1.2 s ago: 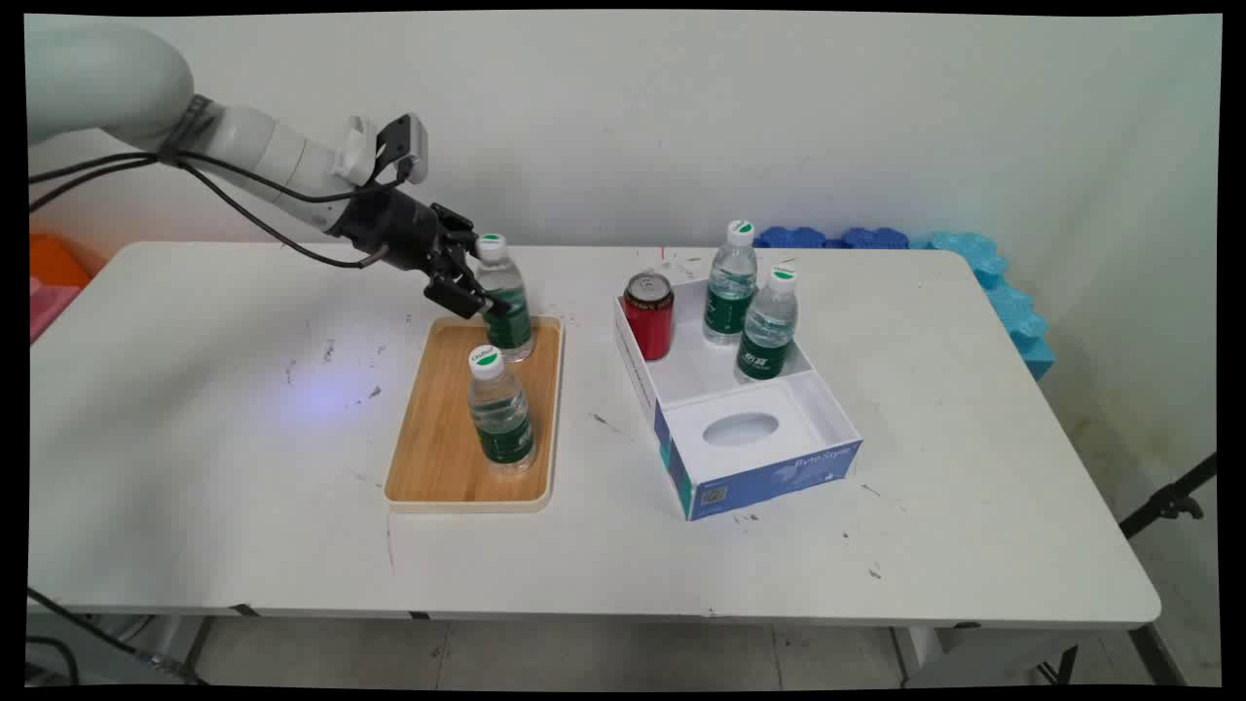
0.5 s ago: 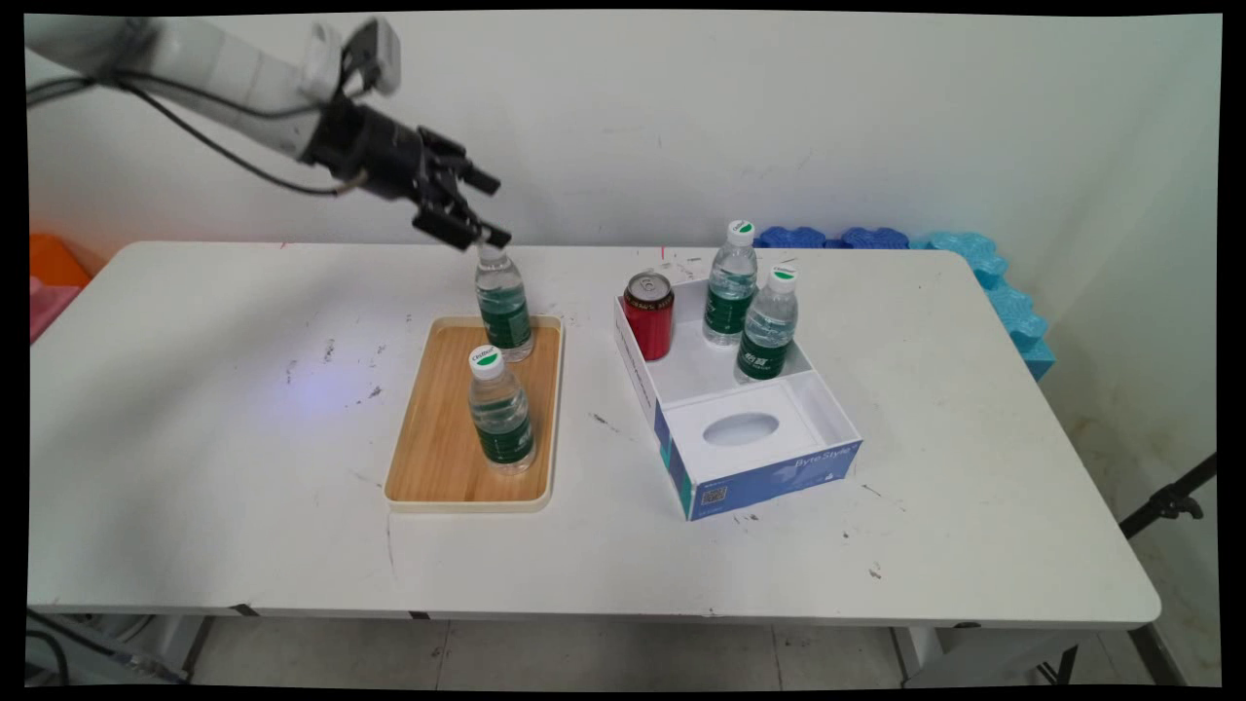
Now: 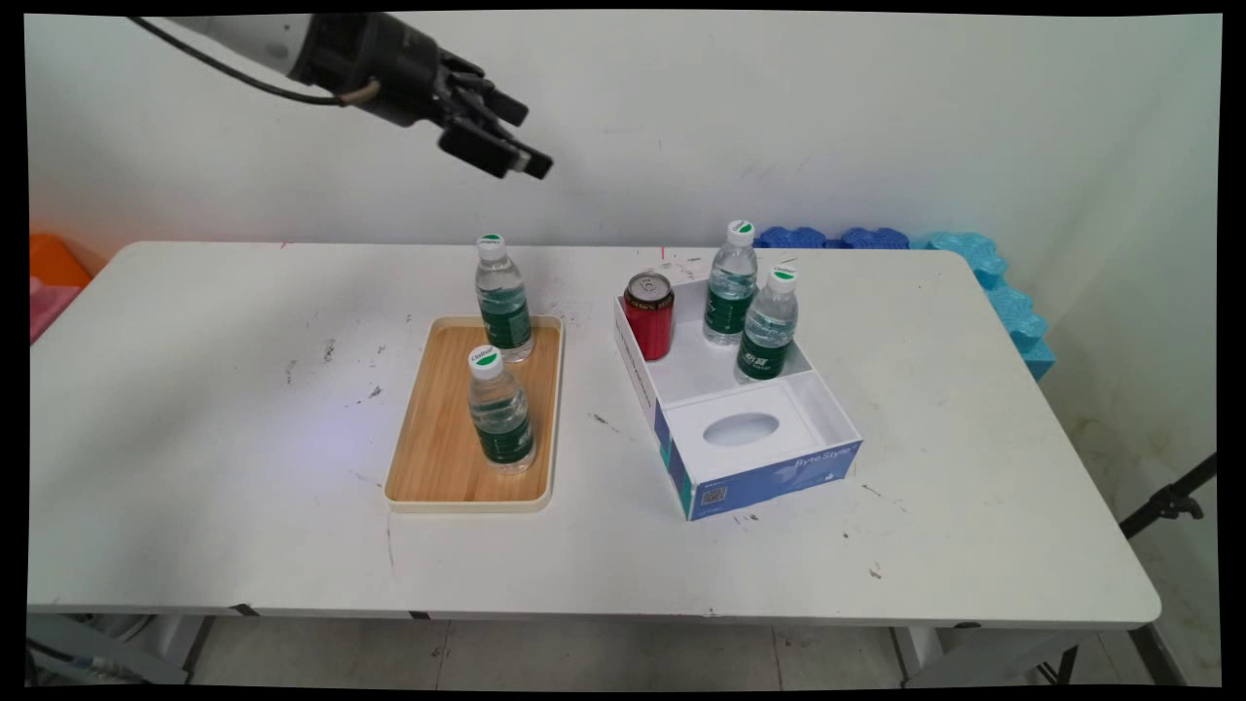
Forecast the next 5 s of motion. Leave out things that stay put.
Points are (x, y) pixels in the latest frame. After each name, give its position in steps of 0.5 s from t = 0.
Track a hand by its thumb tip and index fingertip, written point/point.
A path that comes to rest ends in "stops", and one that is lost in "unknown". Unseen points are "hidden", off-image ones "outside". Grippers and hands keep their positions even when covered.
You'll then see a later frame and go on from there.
clear water bottle with green label: (767, 329) (767, 329) (767, 329) (767, 329) (767, 329) (767, 329) (773, 332) (766, 322) (736, 258) (626, 222) (554, 259)
black robot hand: (524, 115)/(547, 167) (586, 172)/(620, 222) (650, 230)/(692, 276) (710, 283)/(748, 322) (746, 298)/(779, 335) (762, 306)/(792, 341) (767, 308)/(794, 338) (758, 295)/(785, 328) (723, 229)/(756, 264) (606, 190)/(639, 230) (534, 218)/(560, 264)

